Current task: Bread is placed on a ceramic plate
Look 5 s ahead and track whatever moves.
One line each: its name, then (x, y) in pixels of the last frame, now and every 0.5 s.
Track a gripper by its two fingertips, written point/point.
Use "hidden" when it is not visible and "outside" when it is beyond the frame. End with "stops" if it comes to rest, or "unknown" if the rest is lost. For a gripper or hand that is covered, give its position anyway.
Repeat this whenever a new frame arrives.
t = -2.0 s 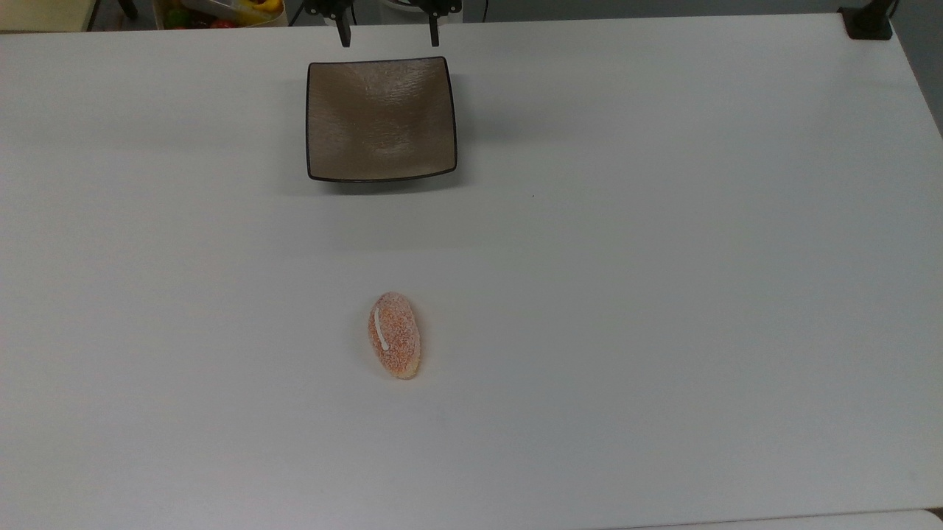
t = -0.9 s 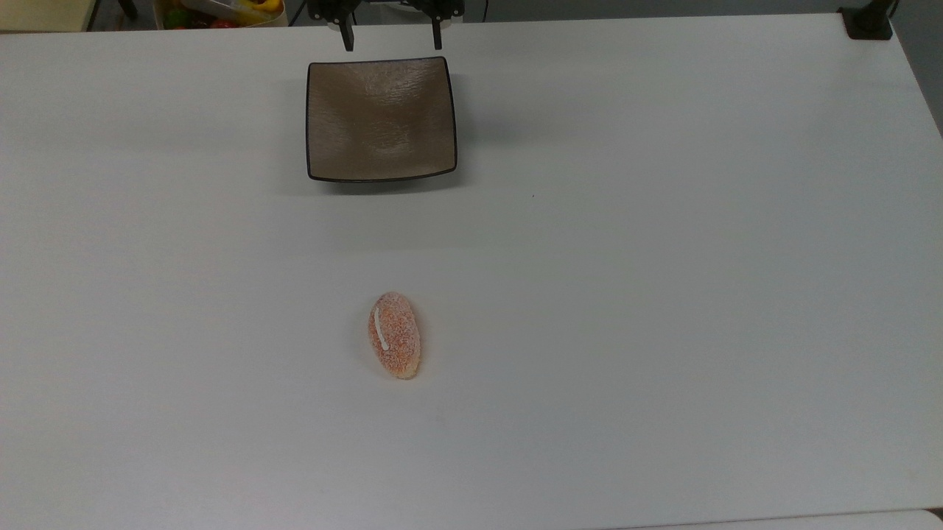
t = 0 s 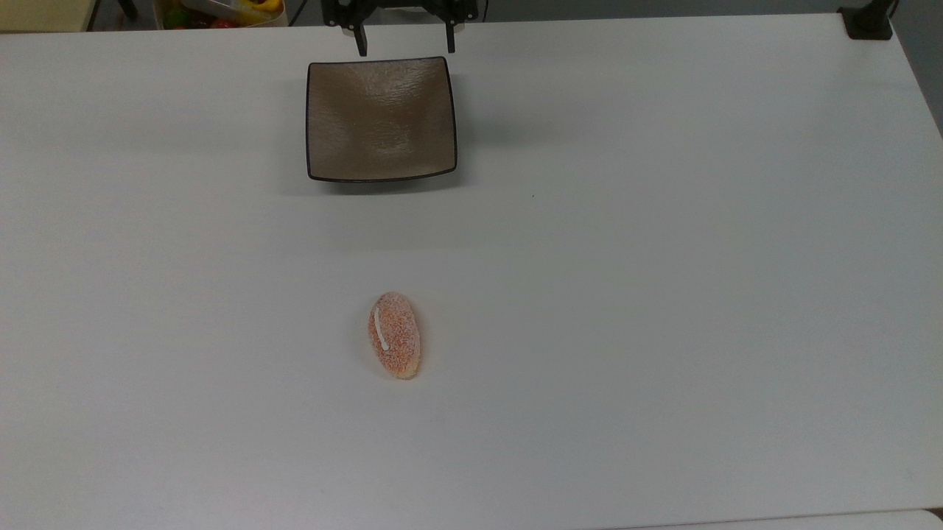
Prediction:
black two-finger gripper: (362, 54)/(451, 52) (374, 75)/(461, 70) (373, 91)/(458, 86) (365, 155)/(454, 152) (362, 234)/(449, 231) (354, 286)/(437, 283) (358, 317)/(436, 314) (359, 332)/(431, 327) (361, 343)/(427, 337) (377, 337)/(413, 333) (373, 317)/(404, 314)

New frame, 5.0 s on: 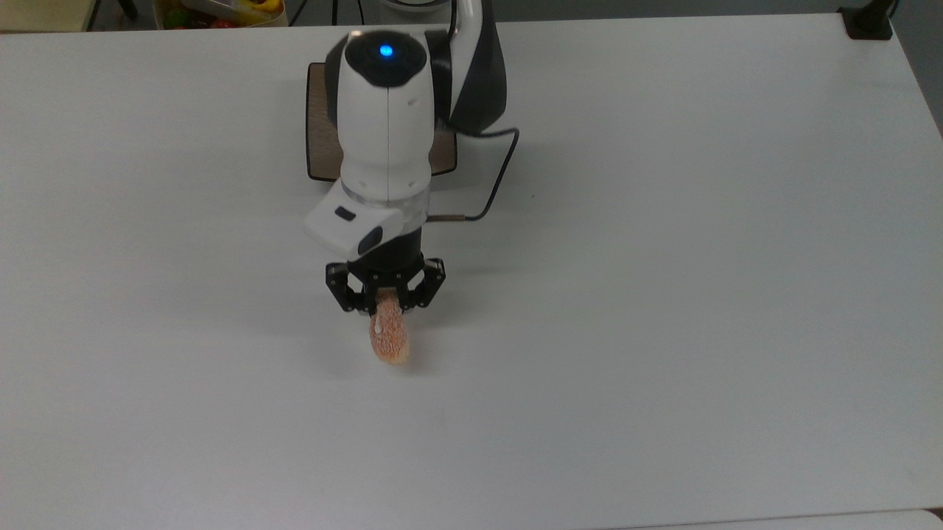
sesame bread roll: (389, 319) (378, 221) (375, 118) (382, 67) (386, 87) (386, 114) (384, 125) stops
black two-finger gripper: (373, 317)/(404, 314) (361, 213)/(395, 210) (357, 109)/(392, 105) (364, 62)/(396, 55) (370, 82)/(400, 75) (369, 110)/(399, 103) (368, 122)/(398, 114) (362, 129)/(401, 122) (352, 134)/(409, 124) (343, 115)/(415, 110) (343, 49)/(429, 48)

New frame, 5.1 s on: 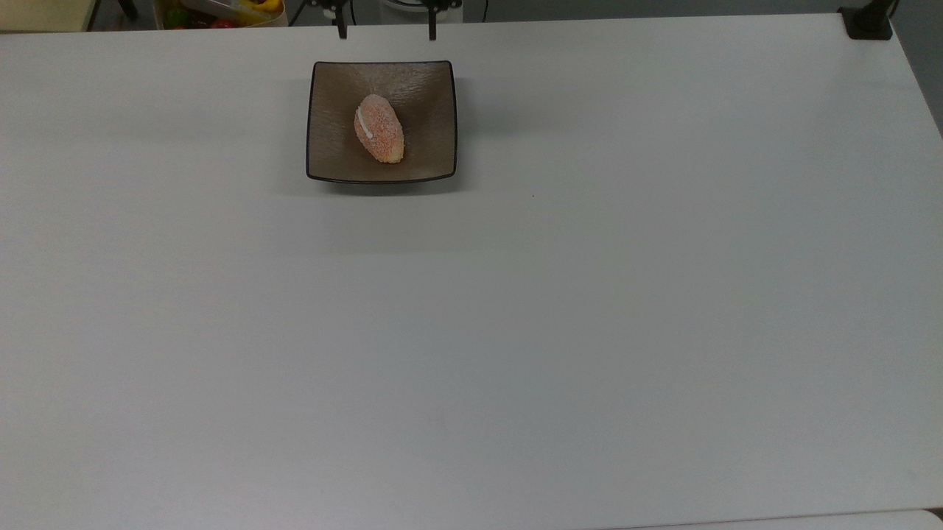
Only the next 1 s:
black two-finger gripper: (343, 38)/(432, 38) outside (357, 29)/(452, 22)

